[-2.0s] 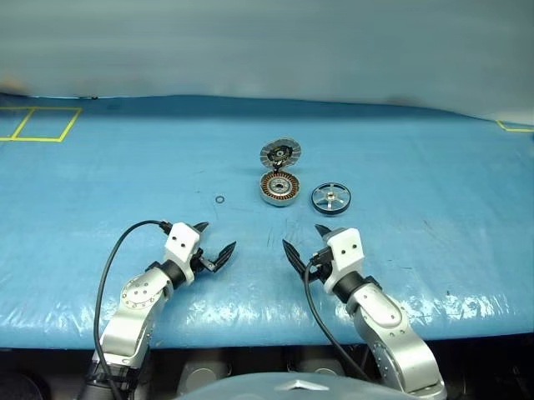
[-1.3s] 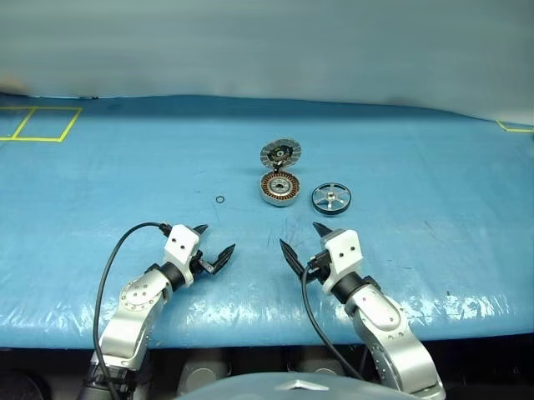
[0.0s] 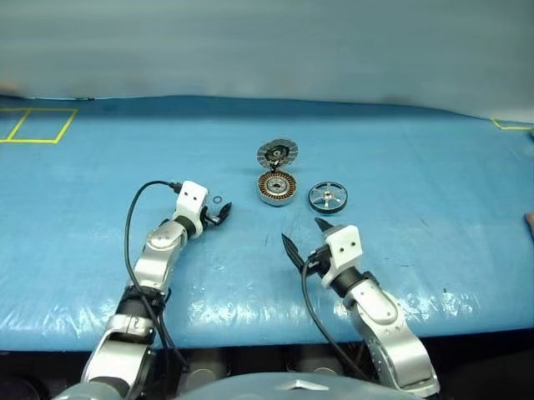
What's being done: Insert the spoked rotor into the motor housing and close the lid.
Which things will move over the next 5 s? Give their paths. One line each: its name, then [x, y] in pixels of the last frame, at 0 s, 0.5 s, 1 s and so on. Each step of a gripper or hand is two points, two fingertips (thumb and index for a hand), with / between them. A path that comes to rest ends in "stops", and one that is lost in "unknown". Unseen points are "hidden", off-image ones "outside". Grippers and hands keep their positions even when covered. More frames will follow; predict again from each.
motor housing with lid: [277, 173] [278, 173] [279, 173] [277, 177] [265, 201] [252, 226] [248, 231] [251, 232] [253, 232] [253, 232] [254, 226]
small black ring washer: [217, 199] [217, 199] [219, 199] [218, 200] [213, 205] [209, 207] [210, 206] [213, 203] stops
spoked rotor: [328, 198] hidden [330, 198] [330, 199] hidden [318, 203] [321, 203] [326, 201] stops
left gripper: [205, 192]/[232, 202] [218, 205]/[247, 224] [213, 227]/[244, 245] [212, 229]/[243, 247] [203, 233]/[235, 252] [197, 239]/[228, 261] [196, 240]/[227, 262] [200, 237]/[231, 259] [204, 237]/[234, 260] stops
right gripper: [282, 233]/[315, 218] [279, 202]/[307, 187] [266, 206]/[287, 186] [265, 210]/[279, 195] [255, 232]/[265, 220] [242, 259]/[250, 249] [232, 263]/[241, 245] [235, 252]/[255, 228] [250, 254]/[276, 231] [268, 264]/[295, 241] [278, 268]/[306, 246]
human hand: [526, 215]/[532, 205] [526, 213]/[532, 204] [529, 217]/[532, 208] [525, 216]/[532, 206] [515, 216]/[530, 207] [511, 216]/[526, 207] [518, 217]/[529, 207] [529, 218]/[532, 208] [503, 219]/[495, 207] [458, 220]/[432, 204] [343, 229]/[320, 199]

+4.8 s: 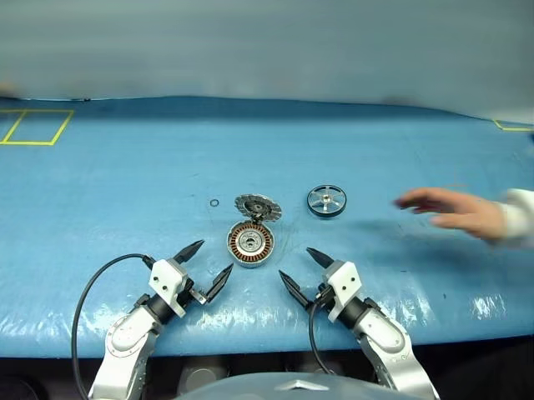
motor housing with lid: [253, 232] [258, 208] [264, 179] [265, 167] [265, 167] [265, 167] [262, 192] [258, 217] [255, 231] [250, 232] [250, 233]
right gripper: [279, 270]/[306, 248] [278, 269]/[305, 246] [277, 269]/[303, 246] [276, 262]/[302, 238] [267, 215]/[291, 193] [253, 198]/[272, 177] [251, 222]/[265, 205] [249, 246]/[258, 234] [244, 261]/[251, 251] [222, 253]/[237, 233] [238, 262]/[259, 233]
human hand: [431, 220]/[395, 202] [332, 209]/[314, 184] [313, 177]/[303, 159] [456, 214]/[442, 184] [502, 212]/[499, 193] [502, 210]/[498, 192] [499, 211]/[494, 193] [495, 212]/[490, 194] [493, 212]/[488, 194] [498, 211]/[493, 192] [502, 211]/[498, 192]

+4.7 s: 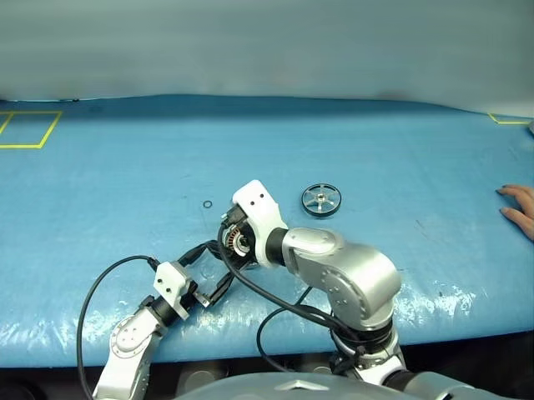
small black ring washer: [208, 204] [209, 203] [210, 203] [212, 203] [213, 203] [211, 209] [220, 231] [258, 238] stops
left gripper: [209, 243]/[236, 269] [209, 247]/[235, 270] [191, 227]/[220, 244] [194, 192]/[222, 203] [203, 194]/[225, 204] [209, 206]/[216, 210] [218, 226]/[224, 233] [255, 233]/[260, 240] [257, 235]/[262, 241] [259, 232]/[265, 243] [255, 224]/[264, 246]
right gripper: [209, 245]/[229, 219] [257, 273]/[279, 242] [281, 260]/[308, 239] [273, 262]/[301, 239] [273, 275]/[300, 249] stops
human hand: [501, 210]/[496, 191] [503, 212]/[499, 193] [501, 212]/[497, 193] [502, 215]/[499, 196] [503, 216]/[499, 197] [501, 215]/[497, 196] [508, 220]/[504, 200] stops

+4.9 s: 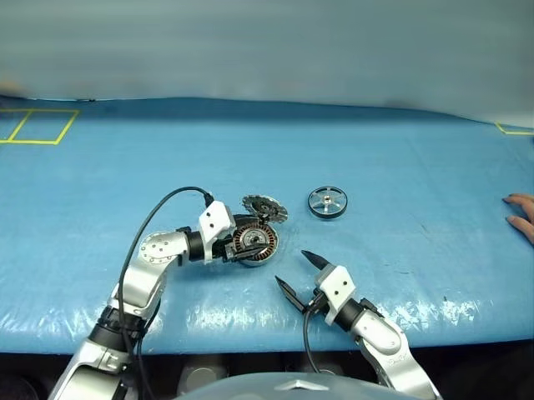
left gripper: [259, 218]/[270, 245] [238, 249]/[240, 252] [228, 256]/[230, 258] [231, 258]/[234, 261] [233, 262]/[235, 264] [234, 262]/[236, 264] [233, 262]/[236, 265] [232, 262]/[234, 265] stops
right gripper: [275, 276]/[301, 250] [275, 262]/[297, 240] [253, 238]/[257, 235] [248, 240]/[251, 237] [249, 242]/[253, 239] [252, 242]/[255, 238] [252, 241]/[255, 238] [251, 240]/[254, 238] [252, 241]/[255, 238] [250, 241]/[253, 238] [245, 242]/[248, 239]

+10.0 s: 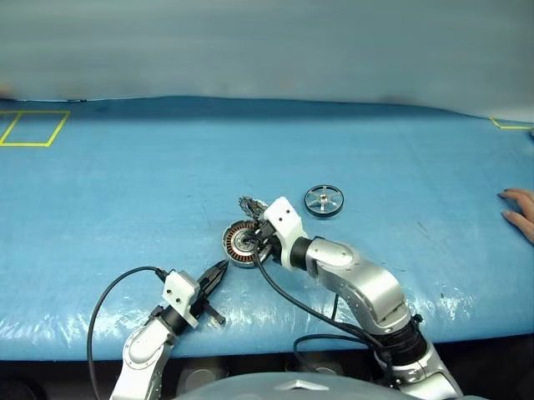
spoked rotor: [324, 201] [327, 201] [327, 201] [327, 201] [332, 202] [311, 212] [276, 227] [249, 236] stops
right gripper: [244, 238]/[247, 234] [284, 248]/[286, 243] [316, 213]/[323, 204] [325, 209]/[334, 198] [331, 209]/[336, 202] [312, 219]/[315, 212] [278, 236]/[280, 229] [251, 246]/[253, 238] [253, 248]/[254, 236] [254, 250]/[256, 235] [258, 252]/[259, 233]
human hand: [502, 212]/[498, 194] [509, 216]/[505, 198] [509, 216]/[505, 197] [509, 216]/[505, 197] [506, 214]/[502, 196] [513, 215]/[508, 197] [524, 217]/[519, 200] outside outside outside outside

